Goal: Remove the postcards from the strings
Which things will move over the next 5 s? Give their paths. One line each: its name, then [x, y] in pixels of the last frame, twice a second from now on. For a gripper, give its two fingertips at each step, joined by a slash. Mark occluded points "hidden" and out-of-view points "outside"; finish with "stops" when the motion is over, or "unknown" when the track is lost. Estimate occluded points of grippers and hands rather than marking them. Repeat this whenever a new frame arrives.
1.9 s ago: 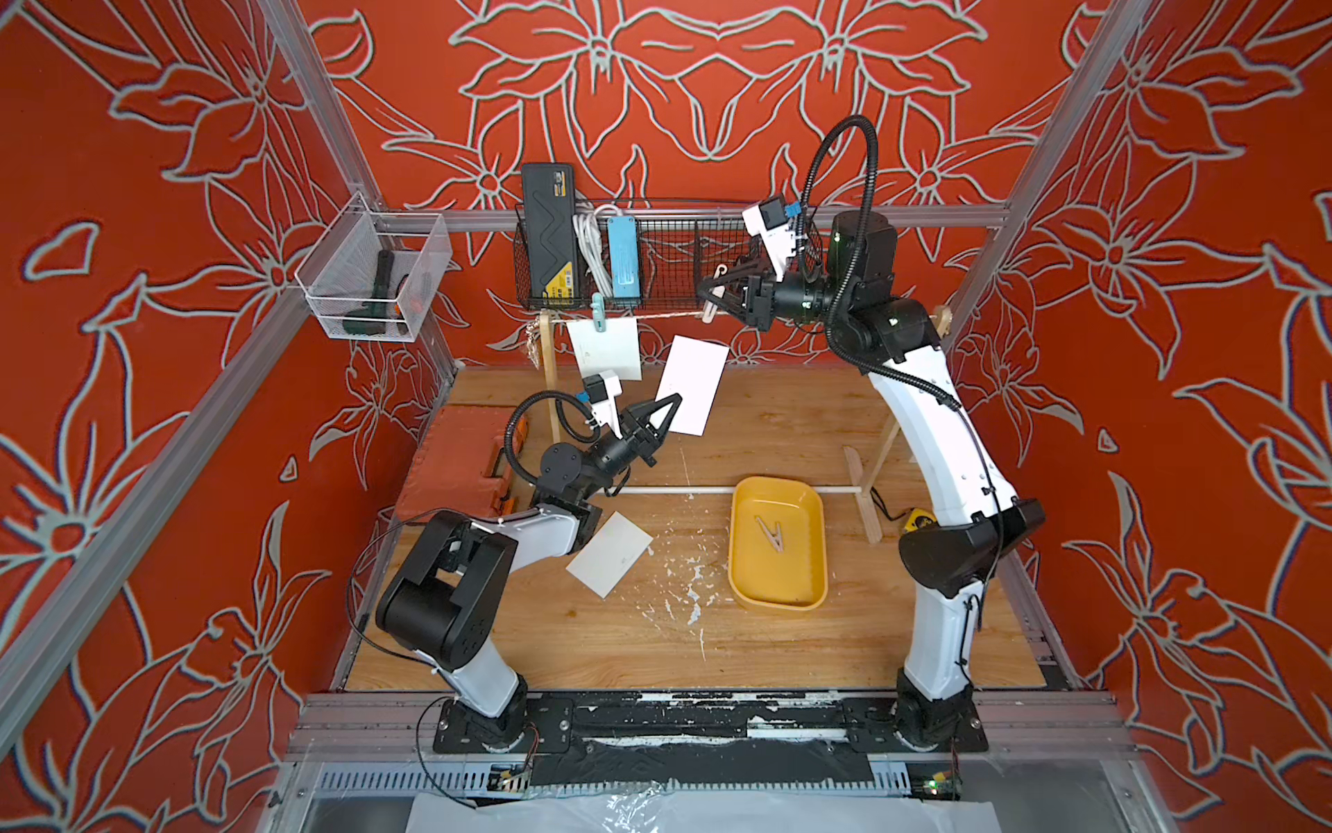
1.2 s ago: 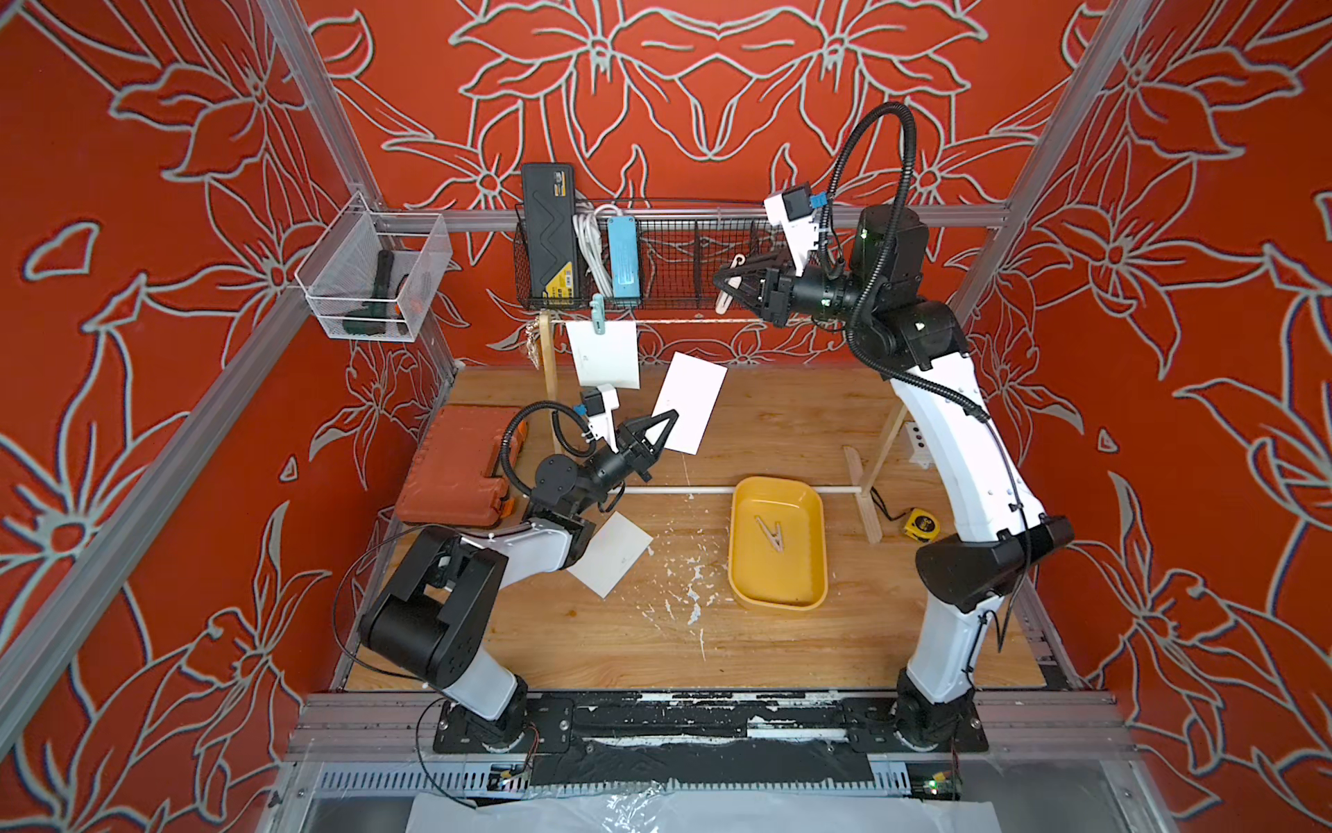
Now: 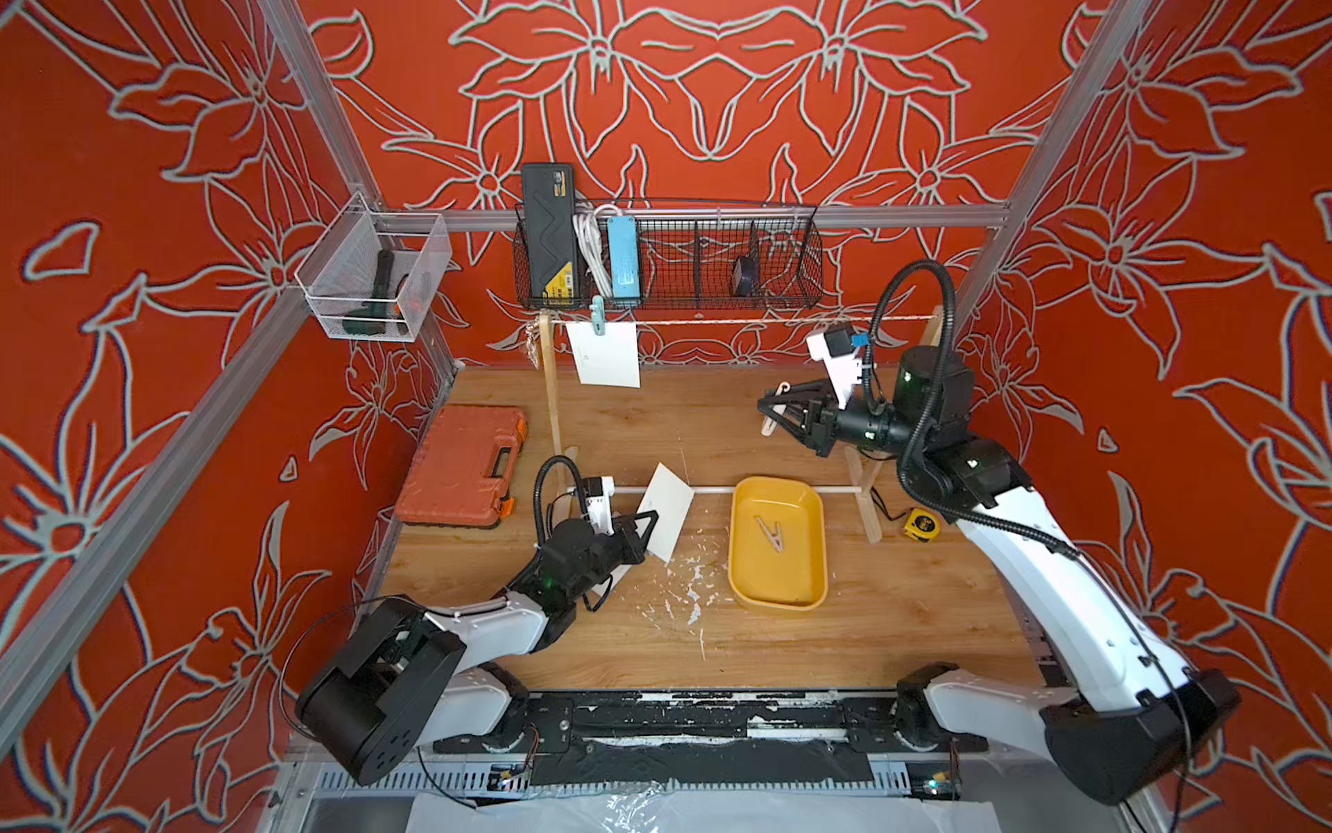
white postcard: [664, 512] [666, 539] [670, 541] [681, 552] stops
pink clothespin: [774, 410] [778, 471] [774, 489] [774, 498] [776, 516] [770, 544] [752, 540] stops
robot's left gripper: [655, 514]/[656, 514] [657, 540]/[658, 540] [657, 546]/[663, 543] [637, 539]/[659, 531] [620, 536]/[643, 530] [612, 539]/[637, 534] [611, 541]/[637, 536] [612, 535]/[638, 531] [618, 509]/[647, 505] [624, 459]/[655, 459] [642, 418]/[677, 418]
robot's right gripper: [759, 403]/[765, 396] [762, 462]/[769, 457] [760, 483]/[766, 478] [760, 490]/[766, 486] [763, 509]/[770, 505] [759, 536]/[768, 535] [748, 544]/[763, 543] [751, 523]/[779, 519] [756, 514]/[788, 501] [753, 521]/[781, 498] [754, 529]/[774, 499]

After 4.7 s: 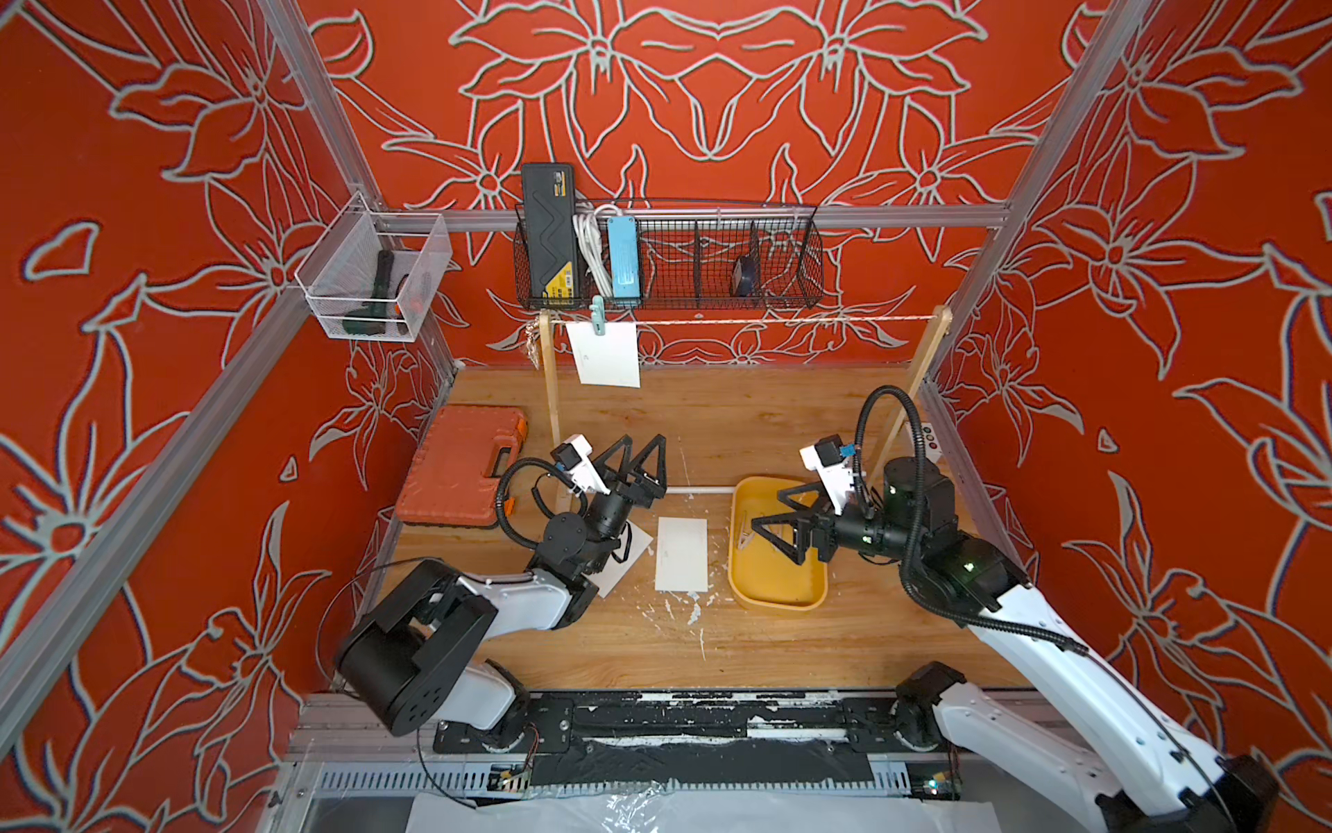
robot's left gripper: [631, 437]/[662, 438] [639, 401]/[675, 401] [634, 377]/[671, 376] [634, 379]/[663, 379] [631, 387]/[652, 387] [617, 392]/[638, 392] [606, 392]/[621, 392] [616, 392]/[617, 392] stops
robot's right gripper: [753, 523]/[777, 497] [753, 531]/[772, 501] [753, 534]/[770, 502] [753, 530]/[769, 498] [751, 526]/[769, 495] [749, 523]/[766, 493] [748, 522]/[765, 492] [747, 522]/[765, 492] [733, 462]/[754, 429] [682, 363]/[707, 324] [633, 315]/[653, 279]

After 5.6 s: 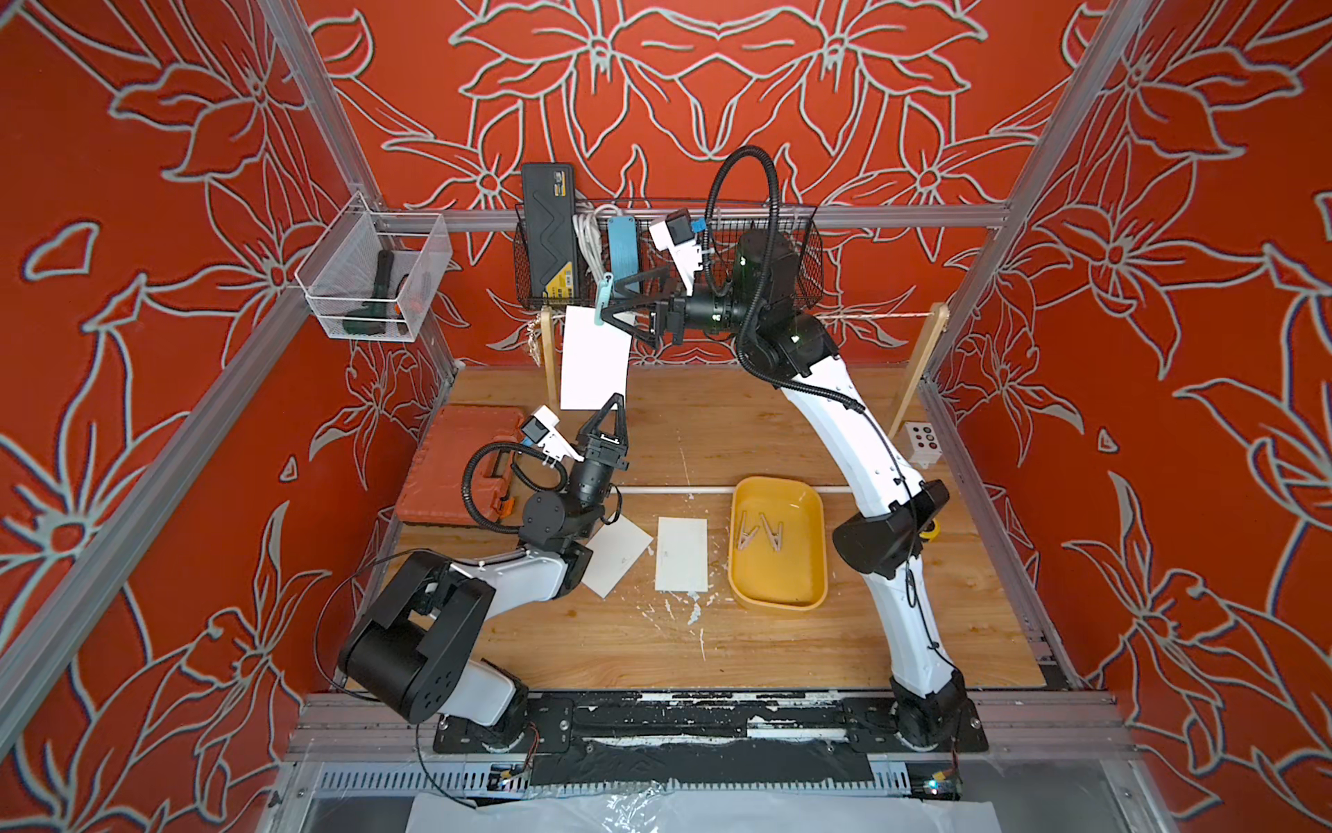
white postcard: [595, 358] [595, 360] [595, 364] [595, 364] [595, 363] [597, 364] [597, 366] [597, 367] [599, 367] [596, 377] [592, 391]
robot's left gripper: [619, 396]/[620, 396] [619, 401]/[620, 401] [618, 403]/[619, 403] [618, 403]/[618, 403] [618, 400]/[618, 400] [620, 399]/[621, 399] [621, 398]/[621, 398] [621, 398]/[622, 398] [623, 399]/[623, 399] [622, 411]/[623, 411] [617, 426]/[618, 426]
robot's right gripper: [604, 312]/[615, 287] [591, 311]/[601, 287] [588, 312]/[602, 286] [594, 306]/[612, 279] [589, 308]/[605, 288] [589, 304]/[599, 288] [590, 304]/[596, 293] [591, 302]/[595, 294] [592, 297]/[596, 290] [595, 291]/[600, 285] [605, 283]/[610, 276]

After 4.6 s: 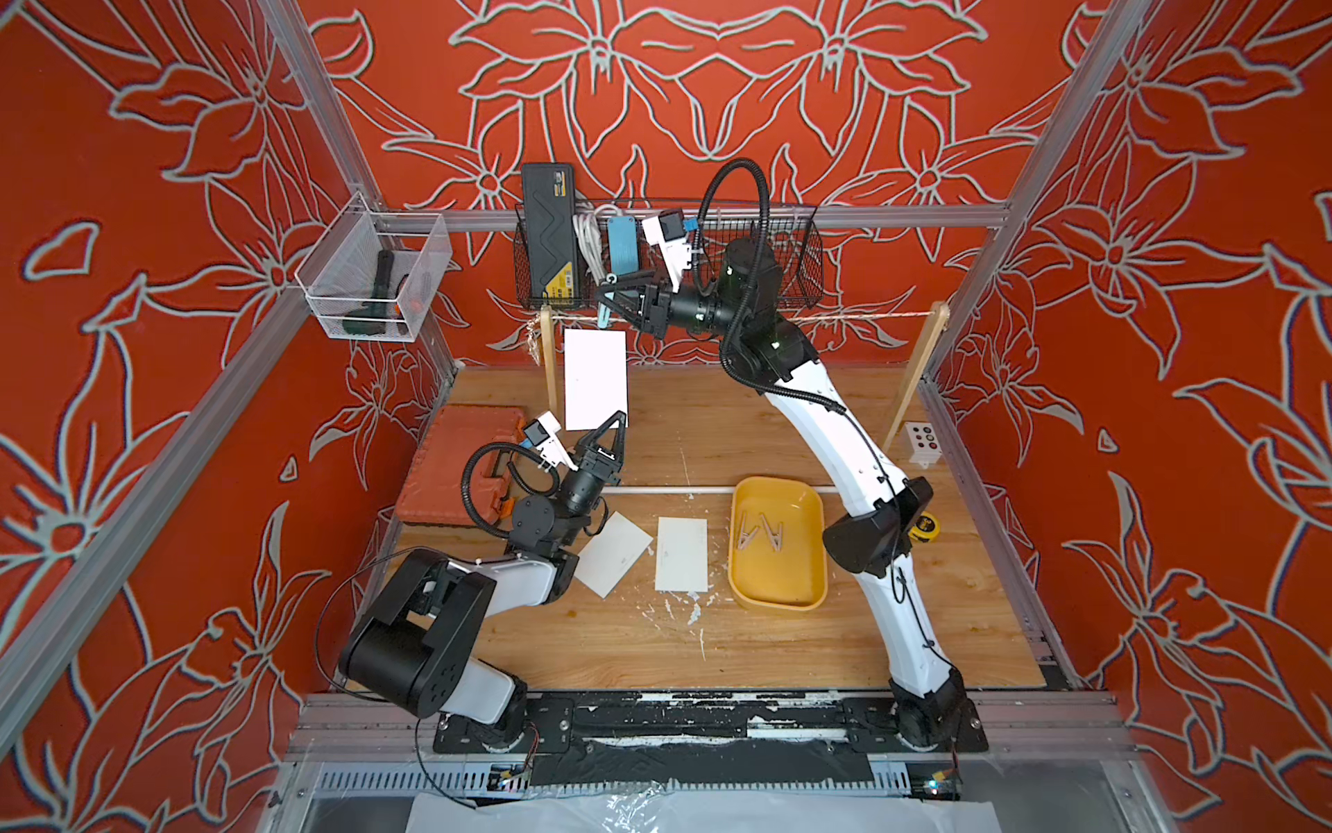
white postcard: [595, 379] [591, 394] [597, 410] [608, 461] [618, 504] [624, 531] stops
teal clothespin: [606, 302] [616, 296] [643, 302] [711, 370] [751, 449] [763, 514] [770, 528] [769, 538] [766, 550] [762, 557] [753, 561]
robot's left gripper: [622, 413]/[622, 414] [616, 429]/[617, 429] [620, 448]/[621, 448] [625, 499]/[626, 499] [631, 548]/[632, 547] [638, 569]/[638, 569] [630, 581]/[641, 572] [623, 576]/[637, 563] [619, 580]/[634, 567] [619, 585]/[637, 573] [611, 552]/[645, 538]
robot's right gripper: [596, 290]/[601, 283] [609, 281]/[614, 274] [635, 287]/[641, 280] [701, 353]/[707, 344] [741, 443]/[749, 436] [753, 503]/[761, 498] [761, 521]/[769, 516] [761, 524]/[770, 520] [756, 538]/[766, 536] [752, 544]/[777, 539] [776, 507]/[820, 503]

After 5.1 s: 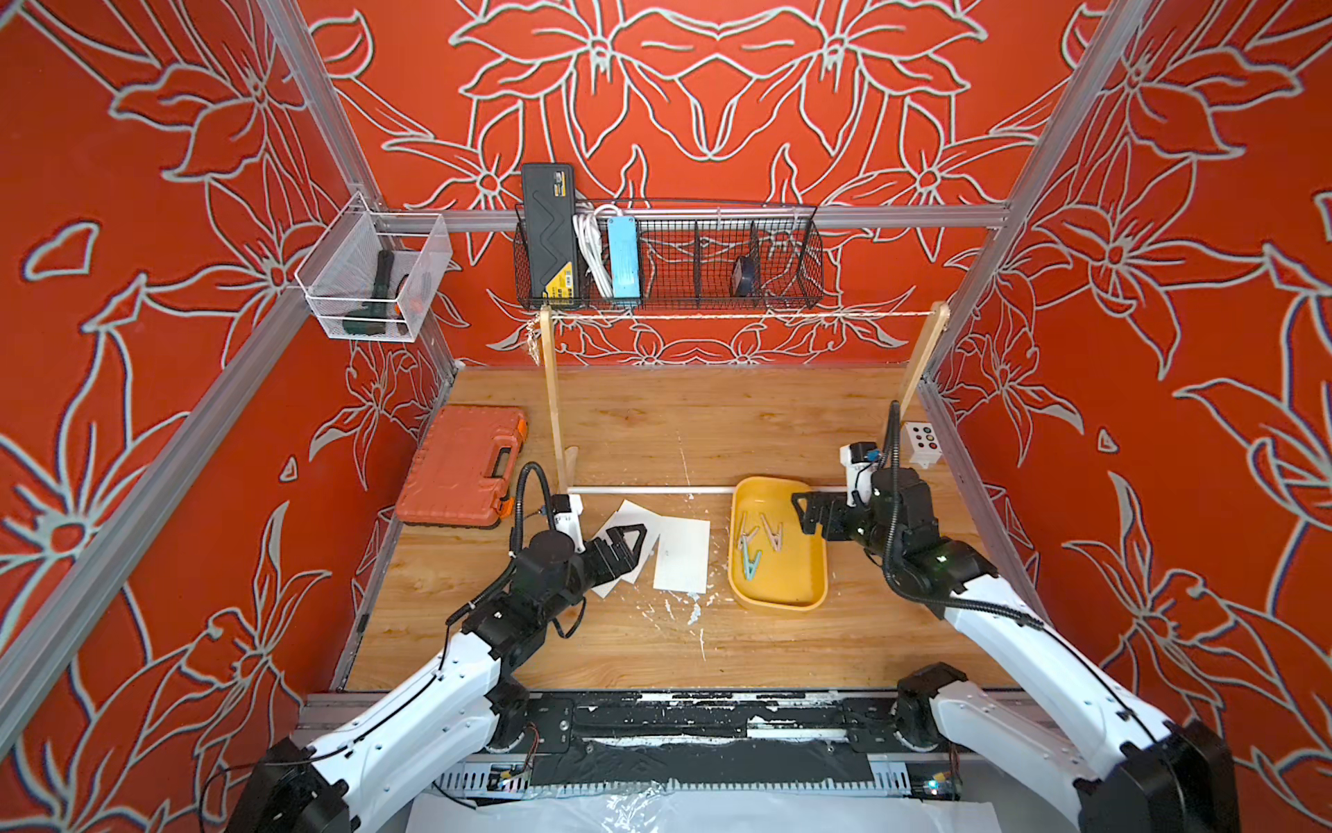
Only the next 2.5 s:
robot's left gripper: [606, 541]/[642, 527] [531, 508]/[576, 487] [497, 500]/[545, 483] [503, 498]/[549, 488] [507, 502]/[558, 495] [509, 500]/[560, 494]
robot's right gripper: [795, 495]/[842, 496] [882, 483]/[940, 503] [892, 471]/[950, 484] [872, 488]/[927, 496] stops

